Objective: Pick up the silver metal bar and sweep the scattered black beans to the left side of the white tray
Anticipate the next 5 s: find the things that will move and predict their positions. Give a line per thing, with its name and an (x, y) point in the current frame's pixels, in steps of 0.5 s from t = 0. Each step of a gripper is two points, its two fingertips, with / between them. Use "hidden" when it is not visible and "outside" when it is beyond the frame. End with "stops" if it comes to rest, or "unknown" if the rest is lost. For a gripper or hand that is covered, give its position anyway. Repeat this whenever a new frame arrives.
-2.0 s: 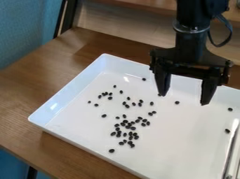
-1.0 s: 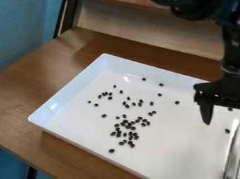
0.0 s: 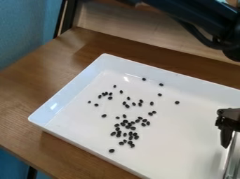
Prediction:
silver metal bar: (235, 152) (234, 152) (218, 146) (179, 131) (139, 120) (115, 112) (95, 96) (107, 100) (149, 124) (158, 137) (126, 119)
black beans: (129, 118) (129, 118) (129, 118) (128, 118) (126, 116) (122, 114) (119, 112) (119, 112) (119, 112) (117, 112) (107, 107)
black robot gripper: (225, 148)/(239, 158) (225, 149)/(239, 157) (211, 143)/(226, 149) (173, 126)/(189, 132) (135, 114)/(151, 120) (112, 106)/(126, 112) (93, 91)/(106, 96) (105, 94)/(119, 99) (144, 118)/(161, 123) (152, 131)/(170, 137) (122, 113)/(138, 119)

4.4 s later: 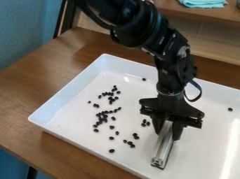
silver metal bar: (165, 140) (133, 123) (101, 106) (85, 97) (118, 89) (179, 93) hidden hidden hidden (225, 125) (204, 116)
black beans: (119, 112) (109, 108) (99, 104) (90, 101) stops
black robot gripper: (158, 135)/(176, 140) (128, 117)/(144, 122) (98, 99)/(112, 105) (84, 90)/(97, 96) (117, 83)/(133, 88) (180, 92)/(196, 97) (207, 106)/(216, 111) (234, 120)/(236, 125) (231, 123)/(238, 127) (220, 122)/(236, 126) (197, 113)/(214, 116)

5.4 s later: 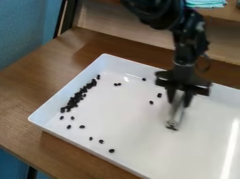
silver metal bar: (177, 107) (138, 94) (106, 82) (84, 72) (67, 66) (101, 99) (118, 123) (109, 120) (99, 117) (90, 115) (89, 117)
black beans: (90, 100) (88, 99) (85, 98) (84, 98) stops
black robot gripper: (171, 104)/(186, 107) (133, 90)/(147, 94) (102, 78)/(115, 82) (82, 67)/(94, 71) (65, 59)/(79, 65) (100, 93)/(116, 99) (116, 117)/(132, 123) (107, 113)/(122, 120) (98, 110)/(113, 116) (89, 107)/(103, 113) (88, 110)/(102, 116)

